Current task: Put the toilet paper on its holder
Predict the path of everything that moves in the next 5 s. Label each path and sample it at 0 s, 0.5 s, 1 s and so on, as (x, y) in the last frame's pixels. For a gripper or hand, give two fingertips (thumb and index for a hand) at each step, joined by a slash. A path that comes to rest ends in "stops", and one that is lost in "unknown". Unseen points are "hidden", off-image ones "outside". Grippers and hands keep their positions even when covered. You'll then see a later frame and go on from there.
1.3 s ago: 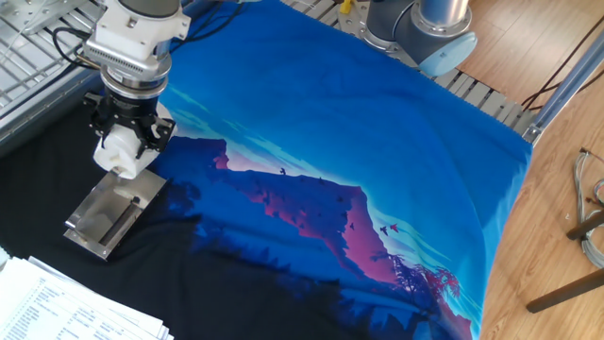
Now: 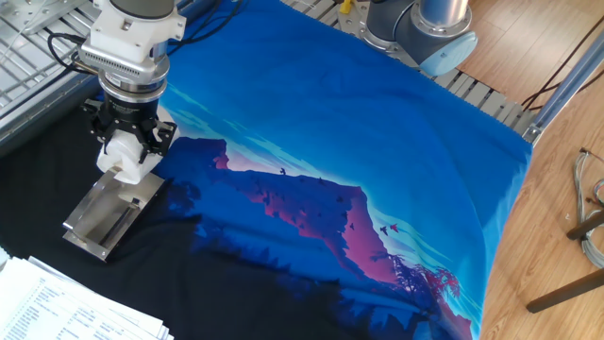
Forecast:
white toilet paper roll: (137, 144) (134, 146) (131, 156) (129, 160) (128, 161) (130, 161) (128, 160) (125, 159) (121, 158) (118, 158) (113, 158)
metal toilet paper holder: (113, 212) (109, 215) (105, 223) (102, 225) (101, 226) (102, 226) (103, 225) (104, 222) (106, 219) (108, 214) (113, 205)
human hand: outside outside outside outside outside (20, 311)/(32, 264) (44, 296)/(47, 248) (54, 291)/(54, 243) (60, 289)/(60, 242) (66, 285)/(65, 240) (75, 276)/(72, 233)
gripper: (137, 160)/(117, 154) (135, 163)/(114, 157) (133, 170)/(112, 163) (132, 176)/(108, 169) (131, 177)/(108, 170) (133, 176)/(112, 170) (132, 175)/(112, 171) (131, 175)/(104, 169) (136, 175)/(98, 166) (130, 175)/(95, 167) (126, 175)/(91, 167)

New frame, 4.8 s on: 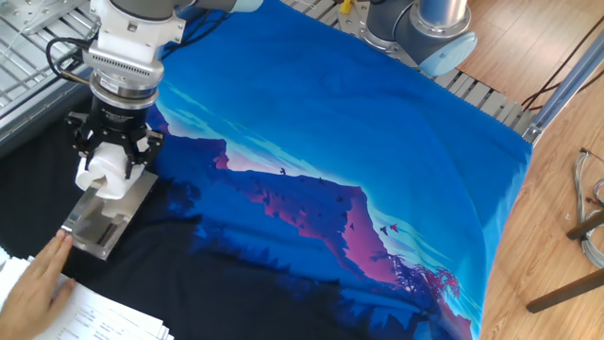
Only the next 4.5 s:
metal toilet paper holder: (110, 208) (116, 201) (123, 185) (126, 181) stops
human hand: (73, 280)/(70, 236) (77, 270)/(75, 228) (86, 250)/(87, 207) outside outside outside outside outside outside outside
gripper: (127, 175)/(92, 167) (126, 176)/(90, 167) (123, 176)/(89, 168) (120, 177)/(88, 169) (132, 178)/(88, 168) (147, 179)/(92, 167) (136, 181)/(127, 179) (135, 174)/(134, 173) (150, 173)/(149, 172) (169, 175)/(168, 174)

